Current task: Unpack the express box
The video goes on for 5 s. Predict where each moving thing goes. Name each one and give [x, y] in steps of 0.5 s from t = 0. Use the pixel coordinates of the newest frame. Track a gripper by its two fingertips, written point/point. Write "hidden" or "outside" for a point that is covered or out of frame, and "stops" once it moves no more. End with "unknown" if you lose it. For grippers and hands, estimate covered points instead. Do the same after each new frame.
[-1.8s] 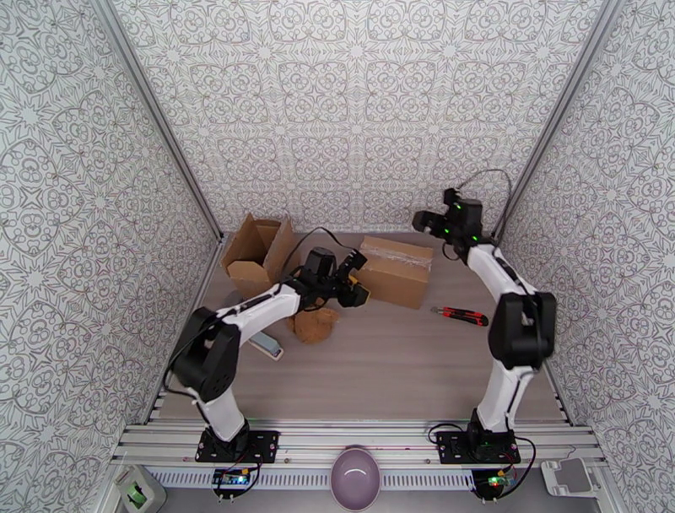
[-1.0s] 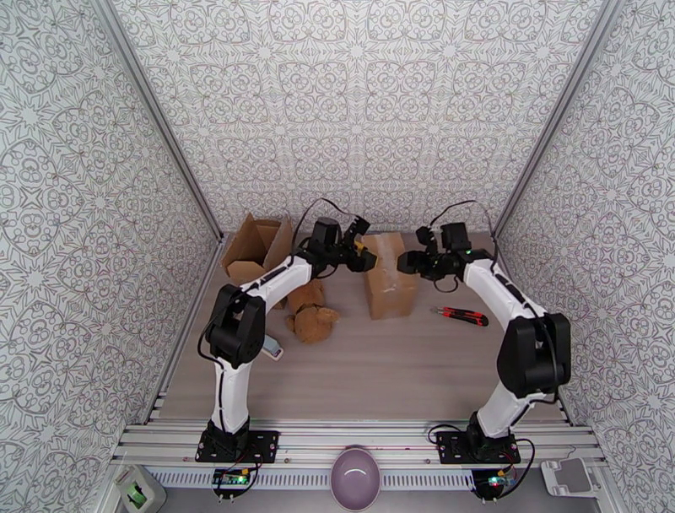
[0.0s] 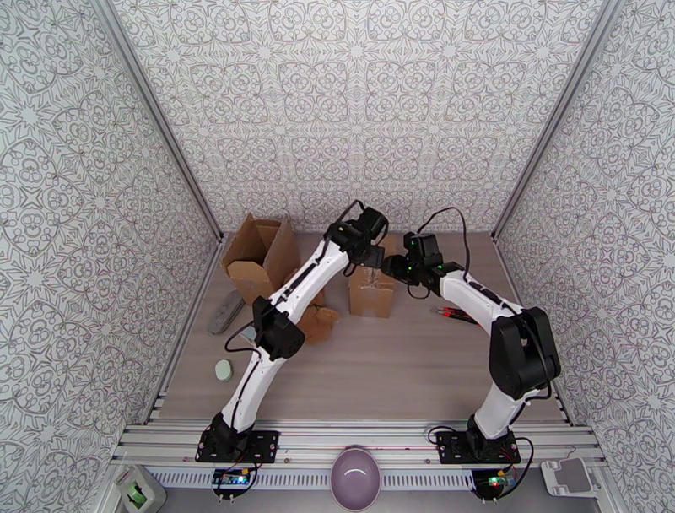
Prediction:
taped cardboard box: [373, 279] [372, 279] [362, 276] [347, 273] [333, 269] [332, 268] [331, 263] [330, 259] [344, 250] stops
reddish-brown plush toy: hidden hidden hidden hidden hidden hidden hidden [330, 256] [349, 252] stops
plain cardboard box: [260, 261] [260, 261] [259, 260] [257, 260] [253, 260] stops
light brown teddy bear: [310, 309] [310, 309] [308, 310] [305, 310] [301, 310] [297, 310] stops
left gripper: [372, 268]/[377, 270] [369, 272]/[374, 274] [356, 271]/[362, 272] [337, 266]/[343, 267] [318, 262]/[325, 263] [313, 256]/[321, 257] [313, 249]/[320, 249] [313, 242]/[320, 242] [337, 236]/[344, 238] [342, 241]/[348, 242] [343, 240]/[349, 241]
right gripper: [383, 268]/[385, 263] [383, 267]/[385, 262] [383, 268]/[385, 263] [382, 269]/[384, 264] [382, 269]/[384, 264] [379, 263]/[382, 257] [373, 263]/[376, 257] [368, 263]/[370, 256] [370, 279]/[372, 272] [366, 246]/[369, 240] [367, 262]/[370, 255]

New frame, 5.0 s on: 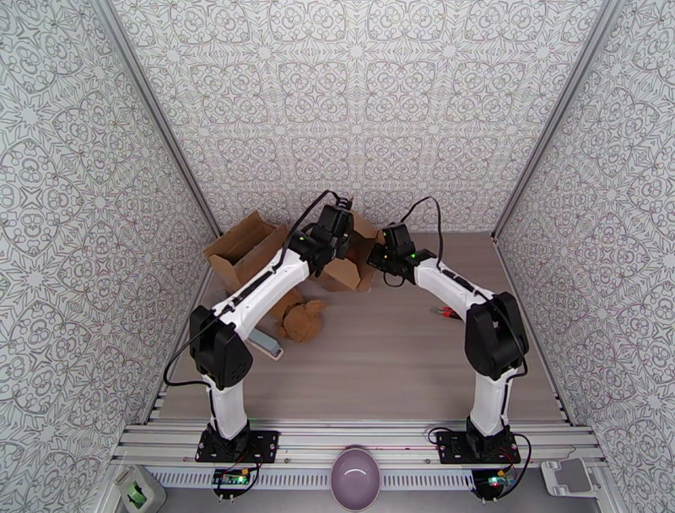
taped cardboard box: [341, 251] [345, 233] [349, 214] [348, 216] [343, 230] [337, 245] stops
reddish-brown plush toy: [348, 254] hidden hidden hidden hidden [365, 269] [361, 270] [362, 269] [362, 268] [360, 266] [369, 247]
left gripper: [343, 240]/[349, 241] [356, 235]/[363, 237] [370, 230]/[376, 233] [372, 230]/[378, 234] [366, 234]/[372, 238] [360, 239]/[366, 242] [357, 237]/[363, 240] [357, 234]/[364, 237] [356, 232]/[362, 236] [353, 232]/[360, 235] [347, 228]/[354, 231]
right gripper: [367, 262]/[370, 255] [375, 260]/[379, 253] [384, 259]/[388, 251] [384, 261]/[388, 252] [378, 265]/[383, 255] [372, 269]/[378, 259] [371, 266]/[374, 252] [364, 268]/[370, 254] [365, 274]/[370, 263] [368, 280]/[371, 272] [384, 263]/[386, 256]

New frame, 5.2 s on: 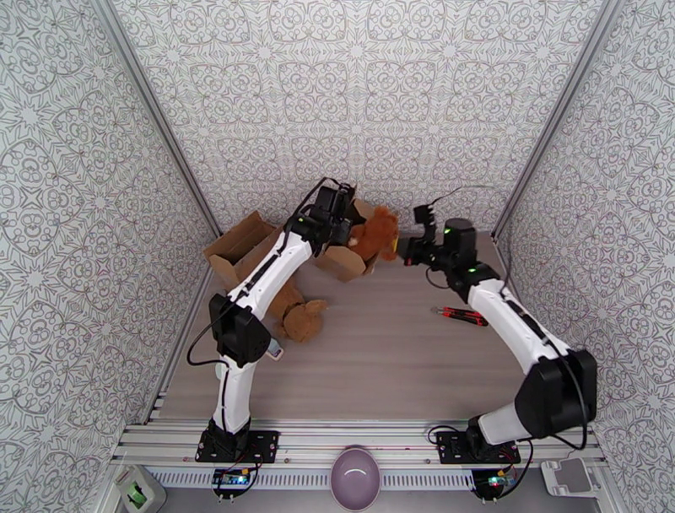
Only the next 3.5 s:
taped cardboard box: [340, 240] [337, 236] [334, 241] [330, 245] [323, 251] [314, 254] stops
reddish-brown plush toy: [374, 235] [436, 242] [422, 254] [409, 267] [401, 274] stops
left gripper: [344, 226]/[350, 228] [330, 217]/[336, 220] [324, 220]/[335, 223] [318, 222]/[334, 226] [292, 249]/[311, 251] [253, 289]/[277, 287] [241, 292]/[272, 291] [229, 296]/[268, 296]
right gripper: [394, 250]/[397, 243] [426, 224]/[431, 214] [423, 244]/[431, 234] [420, 264]/[431, 254] [426, 285]/[444, 278] [438, 298]/[467, 296] [438, 296]/[474, 297] [439, 293]/[481, 298]

